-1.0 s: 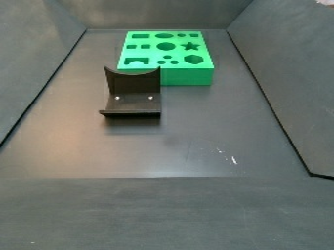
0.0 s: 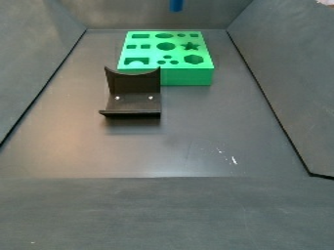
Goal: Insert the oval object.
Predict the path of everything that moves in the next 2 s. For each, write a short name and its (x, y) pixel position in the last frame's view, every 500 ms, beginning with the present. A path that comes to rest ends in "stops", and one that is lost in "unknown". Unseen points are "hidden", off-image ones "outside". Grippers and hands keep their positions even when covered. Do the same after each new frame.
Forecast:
blue oval peg: (176, 1) (168, 4) (162, 4) (163, 11) (164, 17)

